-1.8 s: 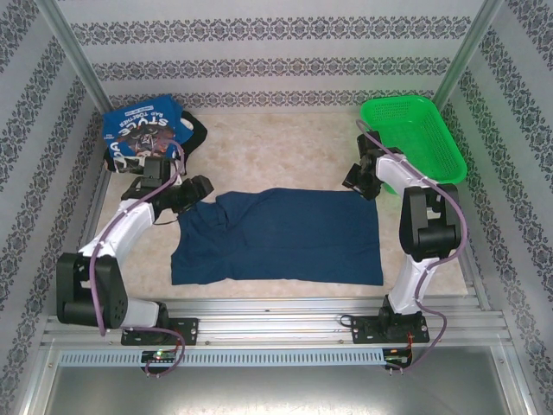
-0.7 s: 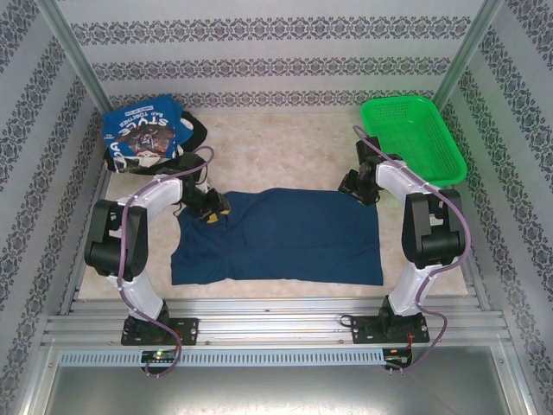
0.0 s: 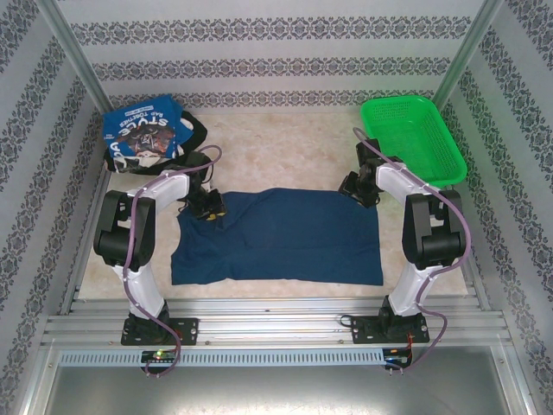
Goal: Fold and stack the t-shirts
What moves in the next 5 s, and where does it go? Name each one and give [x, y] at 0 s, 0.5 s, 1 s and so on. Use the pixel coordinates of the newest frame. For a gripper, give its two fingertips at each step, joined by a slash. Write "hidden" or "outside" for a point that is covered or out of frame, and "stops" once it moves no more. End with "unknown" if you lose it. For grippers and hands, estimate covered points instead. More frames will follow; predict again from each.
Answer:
robot's left gripper: [217, 216]/[222, 214] [211, 216]/[216, 213] [208, 211]/[214, 208] [215, 207]/[215, 207] [183, 201]/[183, 201] [169, 204]/[169, 204] [175, 203]/[176, 203] [181, 184]/[181, 184] [185, 165]/[185, 164] [193, 163]/[194, 163] [196, 156]/[196, 156]
robot's right gripper: [344, 193]/[358, 201] [344, 193]/[358, 201] [344, 193]/[358, 201] [351, 192]/[366, 200] [349, 187]/[364, 193] [350, 185]/[365, 191] [349, 190]/[363, 194] [358, 189]/[359, 190] [356, 188]/[366, 190] [356, 189]/[369, 192] [362, 192]/[363, 192]

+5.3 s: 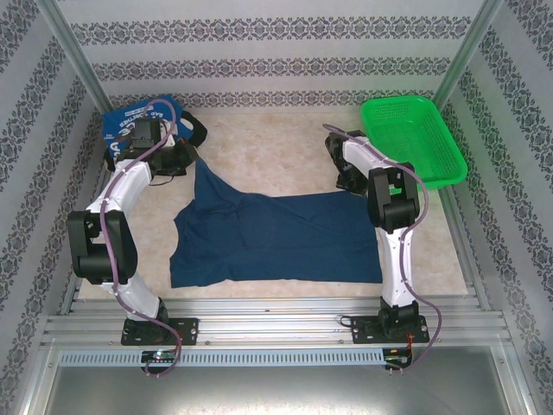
robot's left gripper: [197, 155]/[197, 155] [201, 137]/[201, 137] [197, 135]/[197, 135] [202, 134]/[202, 134] [209, 135]/[209, 135] [209, 134]/[209, 134] [209, 132]/[209, 132] [207, 152]/[207, 152] [205, 162]/[205, 162] stops
robot's right gripper: [362, 194]/[363, 194] [361, 200]/[372, 210] [351, 192]/[364, 201] [352, 206]/[365, 220] [352, 206]/[356, 214] [353, 208]/[354, 208] [351, 198]/[351, 199] [325, 220]/[329, 223] [339, 196]/[348, 207] [339, 205]/[347, 214] [337, 209]/[344, 217]

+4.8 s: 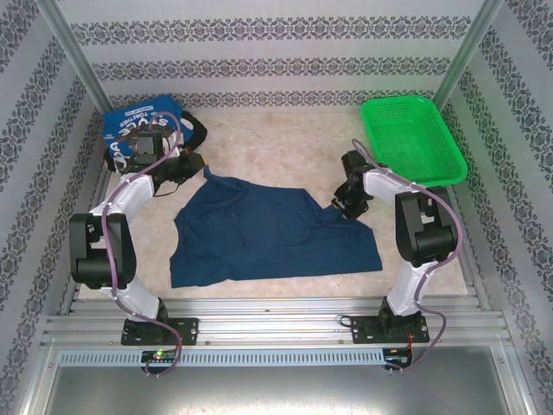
navy blue t-shirt: [269, 233] [269, 233] [269, 233] [269, 233] [269, 232] [269, 224] [269, 217] [270, 220] [272, 227] [273, 233] [271, 235]
robot's left gripper: [205, 163]/[205, 163] [205, 164]/[205, 164] [205, 165]/[205, 165] [205, 165]/[205, 165] [205, 165]/[205, 165] [203, 128]/[203, 128] [196, 123]/[196, 123] [192, 132]/[192, 132] [193, 180]/[194, 179] [188, 212]/[188, 212] [181, 243]/[182, 243]
robot's right gripper: [339, 208]/[344, 214] [340, 198]/[348, 209] [330, 194]/[338, 203] [329, 204]/[336, 211] [334, 209]/[334, 210] [344, 171]/[345, 172] [355, 164]/[355, 164] [358, 164]/[359, 165] [360, 187]/[360, 187] [365, 207]/[366, 207] [371, 217]/[371, 218]

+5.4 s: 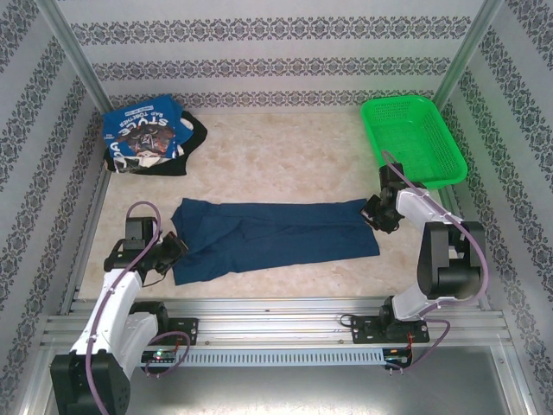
robot's left gripper: [184, 249]/[184, 249] [192, 250]/[192, 250] [187, 265]/[198, 256] [195, 225]/[209, 217] [200, 222]/[212, 218] [211, 219]/[211, 219] [229, 246]/[229, 246] [234, 262]/[247, 263] [210, 220]/[223, 216] [213, 246]/[221, 245] [212, 271]/[220, 269]
robot's right gripper: [370, 223]/[370, 223] [370, 223]/[370, 223] [366, 220]/[375, 228] [332, 197]/[358, 208] [322, 199]/[348, 208] [320, 197]/[346, 206] [318, 198]/[344, 208] [316, 200]/[341, 211] [312, 195]/[337, 206] stops

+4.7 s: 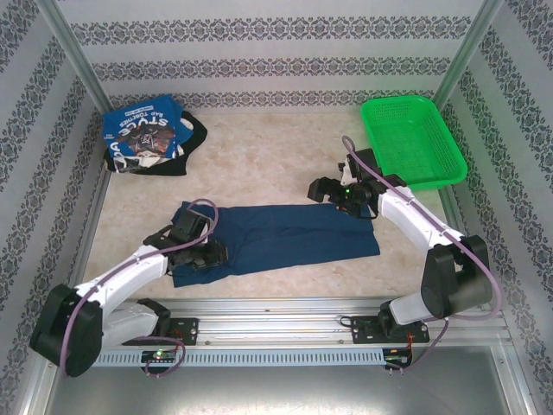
navy blue t-shirt: [270, 239] [270, 239] [270, 239] [291, 213] [288, 204] [280, 205] [279, 205] [279, 205] [279, 205] [279, 203] [276, 196]
robot's left gripper: [217, 258]/[224, 256] [202, 260]/[211, 257] [194, 252]/[203, 248] [222, 179]/[229, 176] [256, 139]/[262, 136] [246, 130]/[259, 120] [245, 254]/[261, 249] [258, 285]/[272, 278] [263, 285]/[274, 280] [267, 284]/[267, 284] [261, 285]/[261, 285]
robot's right gripper: [312, 195]/[336, 206] [311, 197]/[335, 208] [312, 221]/[339, 229] [318, 228]/[343, 239] [281, 231]/[302, 252] [278, 231]/[302, 251] [314, 261]/[340, 269] [317, 271]/[339, 277] [315, 272]/[332, 276] [323, 275]/[323, 276] [319, 271]/[319, 271]

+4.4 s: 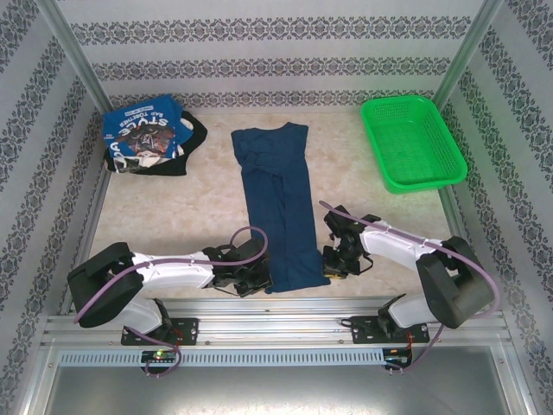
navy blue t-shirt: [279, 205] [277, 197] [274, 190] [272, 182] [273, 180] [274, 179] [274, 179] [274, 179] [273, 177] [271, 196] [268, 214]
robot's left gripper: [267, 285]/[268, 284] [263, 288]/[263, 288] [256, 237]/[256, 237] [244, 202]/[244, 202] [247, 188]/[247, 187] [235, 186]/[250, 172] [246, 238]/[259, 226] [256, 226]/[264, 218] [259, 217]/[260, 216] [254, 219]/[255, 219] [253, 262]/[254, 262]
robot's right gripper: [326, 275]/[329, 276] [320, 274]/[321, 274] [307, 225]/[307, 225] [305, 185]/[306, 186] [305, 176]/[306, 177] [317, 177]/[331, 185] [309, 211]/[321, 220] [305, 213]/[316, 221] [307, 216]/[307, 217] [307, 208]/[308, 208] [308, 246]/[309, 247]

